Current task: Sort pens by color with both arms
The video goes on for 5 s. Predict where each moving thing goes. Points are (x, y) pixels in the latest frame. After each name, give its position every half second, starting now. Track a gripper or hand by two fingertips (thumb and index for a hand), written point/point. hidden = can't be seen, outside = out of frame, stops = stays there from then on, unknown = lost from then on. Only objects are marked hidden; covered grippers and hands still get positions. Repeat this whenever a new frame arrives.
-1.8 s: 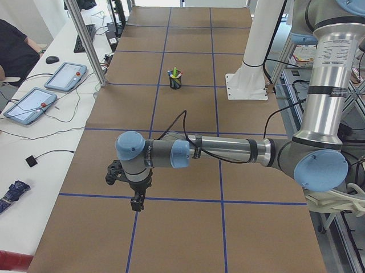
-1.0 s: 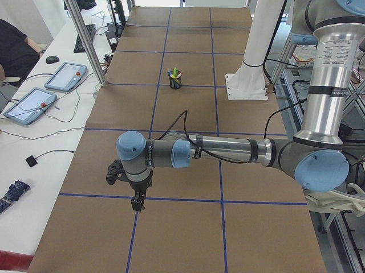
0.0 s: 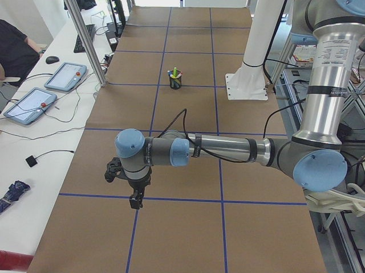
hand on the left: outside outside outside outside outside outside (4, 40)/(6, 42) (8, 41)/(10, 44) (12, 43)/(15, 46) (9, 43)/(12, 45) (4, 42)/(7, 43)
robot's left gripper: (140, 206)/(148, 185) (140, 205)/(147, 185) (138, 203)/(146, 182) (136, 195)/(144, 175) (134, 183)/(143, 164) (127, 170)/(138, 153) (127, 159)/(136, 143) (129, 153)/(138, 138) stops
robot's right gripper: (182, 2)/outside (180, 1)/outside (179, 1)/outside (178, 1)/outside (172, 1)/outside (167, 4)/outside (165, 11)/(166, 7) (166, 24)/(169, 20) (168, 31)/(172, 27) (170, 39)/(174, 34) (165, 47)/(169, 41)

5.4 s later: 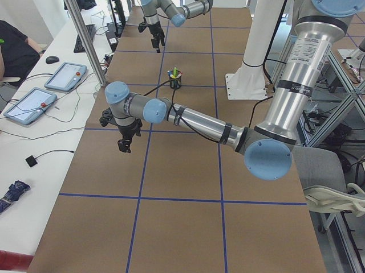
hand on the left: (1, 41)/(3, 42) outside outside outside outside (2, 38)/(4, 41) (10, 44)/(13, 47) (20, 50)/(24, 54) (25, 54)/(30, 59) (26, 55)/(31, 62) (26, 54)/(30, 63)
hand on the right: outside outside outside outside (17, 30)/(13, 32) (22, 25)/(20, 25) (35, 23)/(34, 22) (48, 21)/(50, 21) (58, 22)/(60, 22) (64, 24)/(67, 25) (52, 21)/(54, 21)
robot's right gripper: (159, 54)/(163, 47) (159, 63)/(163, 55) (162, 66)/(165, 60) (163, 68)/(166, 63) (166, 71)/(168, 66) (166, 73)/(168, 68) (169, 74)/(170, 70) stops

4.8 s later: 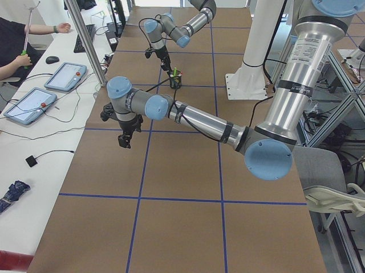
blue pen: (173, 79) (172, 78) (169, 69) (164, 60) (150, 57) (135, 54) (129, 55) (131, 60) (134, 65) (136, 68) (136, 70)
hand on the left: (27, 55)/(31, 63) (25, 53)/(29, 62) (18, 43)/(21, 51) (10, 33)/(13, 38) stops
hand on the right: (68, 25)/(71, 27) (26, 14)/(26, 11) (16, 20)/(15, 20) (10, 28)/(8, 32) (9, 29)/(7, 32) stops
robot's left gripper: (129, 147)/(139, 132) (129, 147)/(139, 132) (129, 147)/(138, 132) (129, 147)/(139, 132) (129, 147)/(138, 133) (131, 147)/(140, 132) (131, 149)/(140, 135) (128, 156)/(137, 142) (130, 160)/(138, 145) stops
robot's right gripper: (169, 75)/(170, 72) (169, 74)/(170, 72) (166, 66)/(166, 65) (161, 53)/(161, 52) (147, 46)/(147, 45) (132, 46)/(132, 44) (129, 55)/(130, 53) (133, 61)/(134, 59) (137, 63)/(138, 61) (139, 67)/(140, 66) (139, 69)/(140, 67)

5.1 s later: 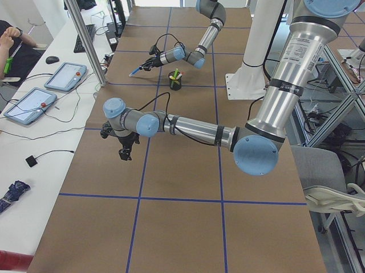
robot's left gripper: (130, 159)/(137, 144) (129, 158)/(137, 143) (126, 136)/(133, 121) (141, 104)/(145, 91) (159, 82)/(162, 70) (168, 71)/(171, 61) (173, 74)/(176, 66) (177, 76)/(179, 69) (179, 77)/(180, 71) (181, 77)/(182, 72) (182, 77)/(183, 74)
robot's right gripper: (139, 69)/(140, 67) (138, 70)/(140, 65) (134, 59)/(136, 53) (132, 42)/(136, 37) (137, 36)/(142, 31) (141, 36)/(146, 32) stops

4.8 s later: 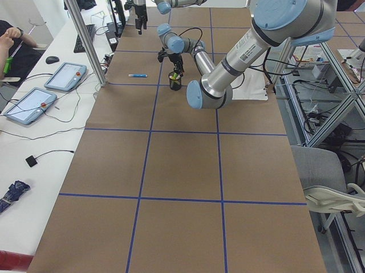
white marker with red cap: (176, 80) (177, 78) (179, 75) (177, 72) (162, 69) (148, 66) (140, 68) (135, 72) (131, 76) (132, 78) (134, 80)
robot's left gripper: (182, 77)/(183, 73) (183, 76)/(183, 74) (185, 72)/(185, 70) (188, 66)/(188, 65) (178, 62)/(178, 60) (158, 65)/(158, 63) (142, 67)/(143, 65) (139, 72)/(140, 70) (139, 78)/(140, 77) (141, 81)/(141, 79) (142, 82)/(143, 80)

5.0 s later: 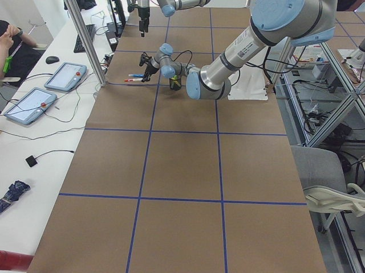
robot's left gripper: (142, 82)/(142, 80) (142, 84)/(143, 78) (135, 80)/(137, 71) (121, 81)/(124, 71) (113, 92)/(117, 82) (107, 100)/(113, 89) stops
robot's right gripper: (143, 37)/(146, 33) (143, 37)/(146, 33) (143, 38)/(146, 34) (147, 43)/(151, 39) (154, 50)/(157, 45) (163, 57)/(167, 52) (175, 64)/(175, 58) (183, 69)/(180, 62) (182, 70)/(180, 66) (182, 71)/(179, 67) (182, 73)/(179, 70)

